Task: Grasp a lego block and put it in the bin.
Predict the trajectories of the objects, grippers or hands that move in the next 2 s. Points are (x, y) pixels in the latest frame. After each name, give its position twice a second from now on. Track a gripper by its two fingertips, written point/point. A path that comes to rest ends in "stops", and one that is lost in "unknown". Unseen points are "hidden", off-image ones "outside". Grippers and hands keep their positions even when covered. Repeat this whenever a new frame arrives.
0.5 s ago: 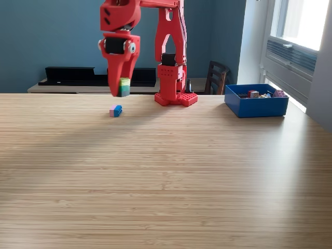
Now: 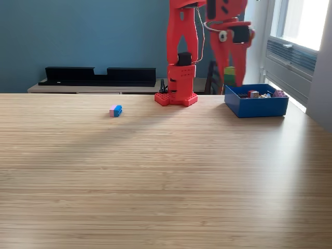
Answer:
green stacked lego block: (230, 76) (249, 73) (251, 70) (243, 83) (238, 92)
gripper: (229, 85)/(236, 86) (248, 79)/(259, 81) (245, 75)/(256, 77) (244, 76)/(256, 78) unknown

